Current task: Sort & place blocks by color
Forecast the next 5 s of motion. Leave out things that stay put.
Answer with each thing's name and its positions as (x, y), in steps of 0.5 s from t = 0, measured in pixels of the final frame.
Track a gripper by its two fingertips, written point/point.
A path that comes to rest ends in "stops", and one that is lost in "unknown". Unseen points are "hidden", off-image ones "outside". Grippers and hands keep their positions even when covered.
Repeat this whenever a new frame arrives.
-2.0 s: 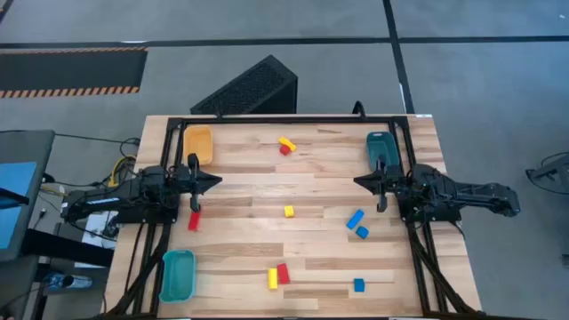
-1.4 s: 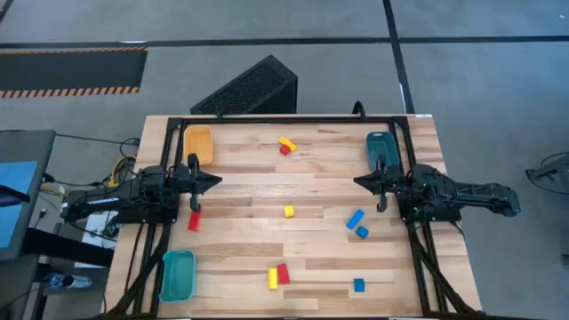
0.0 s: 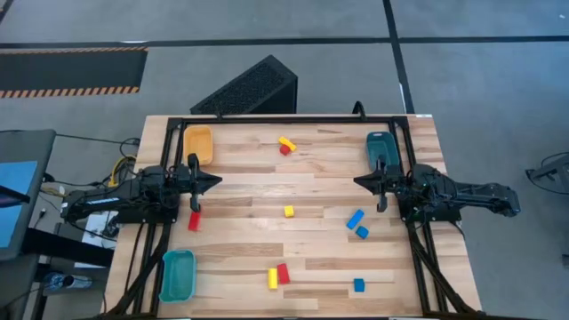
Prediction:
robot's left gripper: (222, 180)/(222, 180) (221, 173)/(221, 173) (211, 151)/(211, 151) (217, 159)/(217, 159) (217, 159)/(218, 161) (216, 154)/(218, 157) (221, 146)/(223, 150) (239, 139)/(242, 143) (249, 126)/(253, 130) (253, 147)/(259, 154) (244, 165)/(251, 172)
robot's right gripper: (353, 182)/(353, 179) (353, 182)/(353, 179) (362, 156)/(362, 155) (356, 164)/(356, 163) (356, 156)/(357, 155) (362, 160)/(363, 160) (348, 174)/(350, 174) (356, 183)/(362, 180) (362, 182)/(371, 177) (342, 180)/(352, 174) (343, 194)/(353, 188)

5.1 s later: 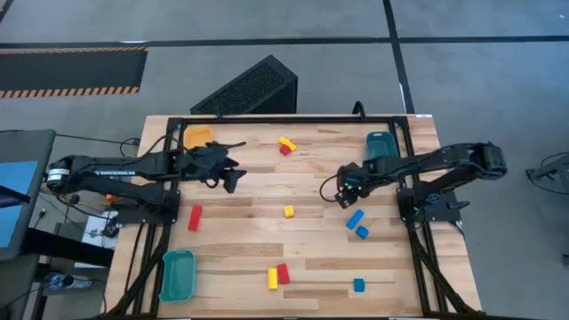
robot's left gripper: (239, 164)/(246, 172) (237, 166)/(243, 176) (238, 157)/(242, 168) (237, 157)/(242, 167) (247, 147)/(252, 158) (269, 152)/(273, 163) (268, 179)/(272, 192) (265, 183)/(269, 196) (266, 188)/(269, 201) (264, 181)/(268, 194) (263, 170)/(268, 183)
robot's right gripper: (347, 200)/(357, 193) (360, 214)/(372, 210) (355, 218)/(368, 220) (348, 216)/(361, 219) (342, 220)/(351, 211) (342, 216)/(340, 202) (343, 219)/(335, 208) (339, 232)/(329, 222) (340, 232)/(330, 223) (351, 222)/(341, 212) (344, 215)/(343, 211)

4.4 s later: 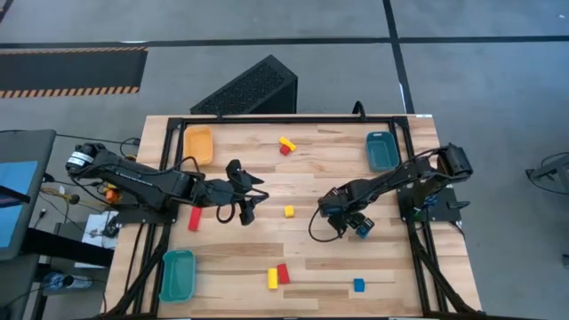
robot's left gripper: (264, 182)/(268, 196) (263, 173)/(268, 185) (265, 168)/(271, 179) (264, 168)/(270, 179) (261, 170)/(266, 181) (260, 169)/(265, 181) (273, 163)/(277, 175) (298, 169)/(299, 183) (326, 176)/(328, 189) (330, 171)/(335, 188) (330, 166)/(335, 184)
robot's right gripper: (351, 222)/(341, 213) (346, 218)/(344, 214) (354, 156)/(357, 153) (372, 146)/(376, 145) (369, 155)/(378, 153) (366, 147)/(375, 145) (356, 184)/(362, 182) (365, 220)/(371, 214) (374, 237)/(383, 227) (369, 239)/(378, 229) (368, 241)/(376, 230)

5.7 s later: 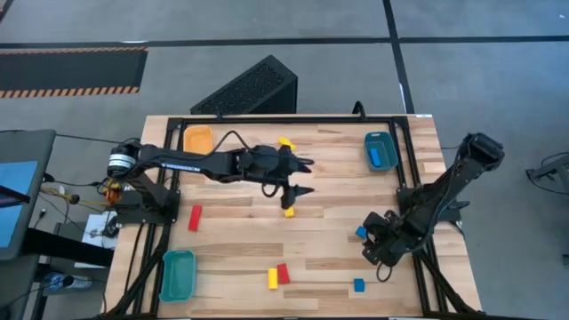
blue cube: (362, 232) (362, 232) (362, 232) (362, 232) hidden hidden hidden hidden hidden (379, 148) (379, 148)
robot's left gripper: (310, 171)/(313, 188) (292, 175)/(291, 194) (303, 163)/(305, 181) (302, 165)/(307, 182) (264, 158)/(271, 173) (247, 157)/(252, 173) (242, 149)/(249, 162) (243, 150)/(250, 162) (241, 152)/(247, 162) (236, 155)/(240, 171) (250, 167)/(251, 185)
robot's right gripper: (363, 243)/(370, 231) (358, 239)/(365, 228) (356, 243)/(364, 232) (358, 236)/(365, 227) (354, 229)/(358, 226) (355, 181)/(360, 178) (377, 149)/(382, 147) (377, 150)/(386, 147) (366, 150)/(378, 147) (357, 213)/(370, 212) (357, 277)/(371, 277)

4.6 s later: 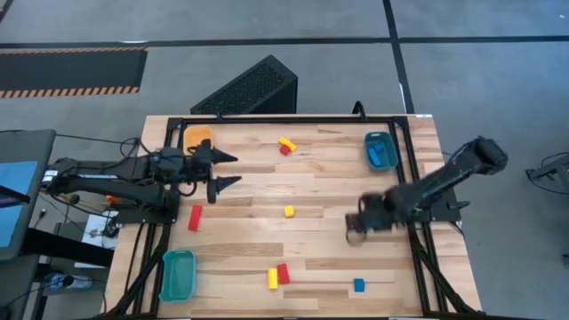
blue cube: (359, 285) hidden hidden hidden hidden hidden hidden hidden hidden hidden (382, 158)
robot's left gripper: (238, 159)/(241, 176) (252, 168)/(253, 185) (252, 169)/(253, 186) (252, 168)/(253, 185) (254, 165)/(255, 183) (252, 133)/(258, 149) (240, 120)/(248, 133) (236, 118)/(246, 131) (227, 122)/(238, 134) (220, 136)/(230, 147) (228, 160)/(232, 175)
robot's right gripper: (360, 231)/(373, 231) (353, 282)/(369, 281) (353, 291)/(370, 290) (353, 286)/(365, 285) (337, 264)/(343, 263) (358, 192)/(365, 190) (373, 155)/(380, 154) (380, 156)/(389, 157) (375, 155)/(386, 156) (351, 153)/(357, 155) (316, 190)/(321, 191)

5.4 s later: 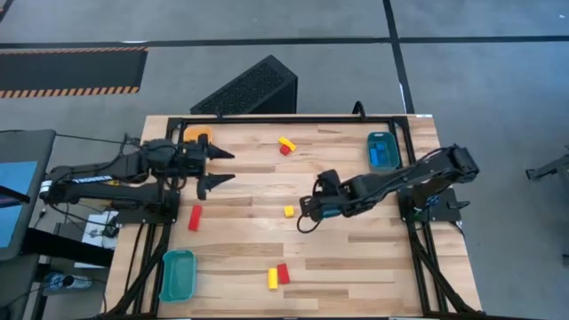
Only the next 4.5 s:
yellow cube: (289, 212) (289, 212) (289, 212) (289, 212) (289, 212) (288, 210) (287, 207) (259, 183) (220, 153) (199, 148)
robot's left gripper: (234, 156)/(235, 174) (254, 168)/(255, 183) (269, 190)/(273, 206) (250, 196)/(257, 213) (248, 189)/(253, 206) (243, 185)/(247, 202) (236, 161)/(242, 178) (241, 120)/(245, 139) (211, 97)/(223, 109) (203, 118)/(217, 128)
robot's right gripper: (314, 197)/(320, 195) (313, 227)/(318, 224) (299, 226)/(307, 214) (288, 221)/(290, 205) (281, 221)/(284, 206) (284, 216)/(286, 201) (281, 214)/(284, 204) (259, 193)/(262, 188) (214, 147)/(217, 143) (207, 148)/(209, 144)

